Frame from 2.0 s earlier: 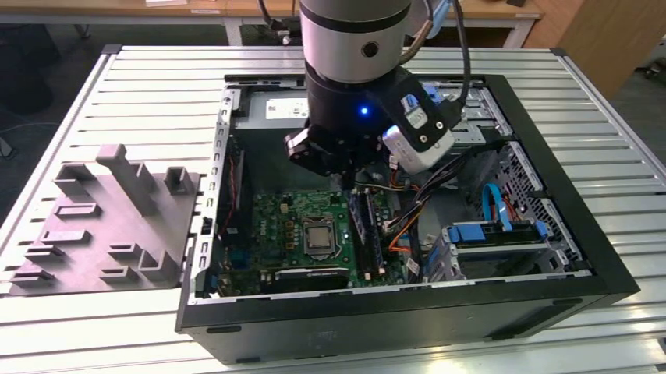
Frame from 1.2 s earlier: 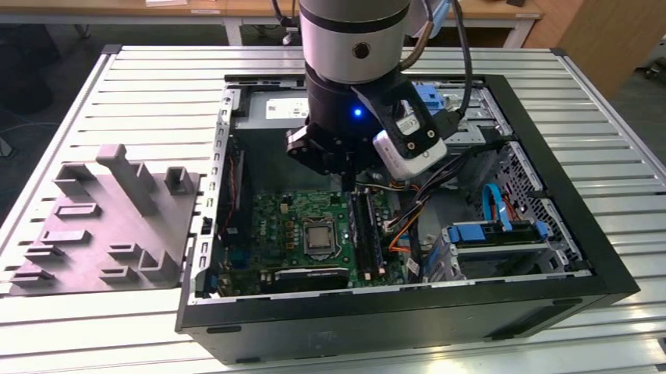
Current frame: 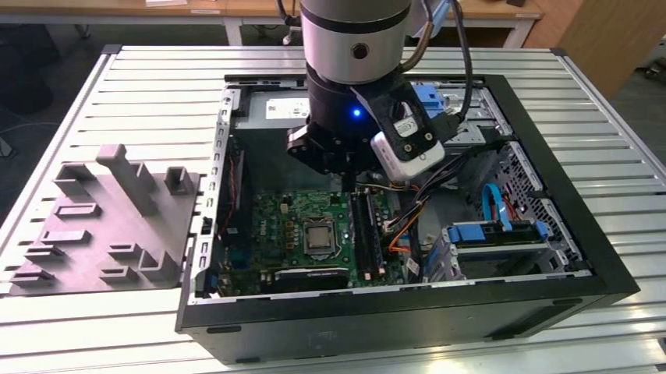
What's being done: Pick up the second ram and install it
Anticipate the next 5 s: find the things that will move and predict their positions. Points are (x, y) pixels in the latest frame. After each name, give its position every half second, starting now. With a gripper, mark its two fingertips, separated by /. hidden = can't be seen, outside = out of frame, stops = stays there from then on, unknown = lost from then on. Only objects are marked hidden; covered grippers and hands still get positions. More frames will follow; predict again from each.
RAM stick: (348, 191) (346, 192) (346, 192) (346, 192) (346, 192) (349, 194) (351, 195) (352, 195) (353, 197) (355, 200) (356, 202)

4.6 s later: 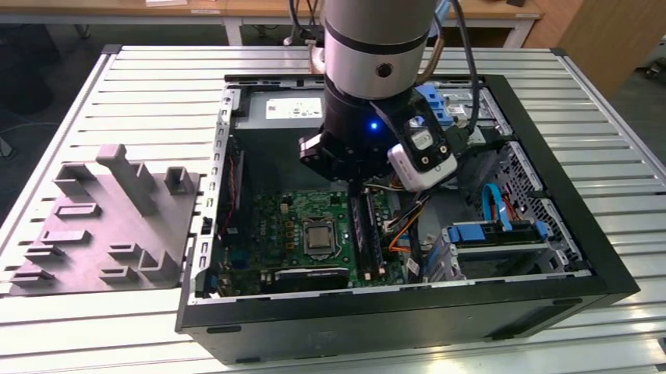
RAM stick: (355, 201) (357, 202) (359, 204) (360, 206) (361, 208) (361, 210) (361, 212) (361, 214) (361, 216) stops
gripper: (357, 198)/(355, 198) (359, 199)/(358, 199) (362, 200)/(361, 200) (363, 201)/(362, 201) (363, 203)/(362, 203) (363, 206)/(361, 206) (363, 208)/(361, 208) (362, 210)/(361, 211) (362, 213)/(361, 214) stops

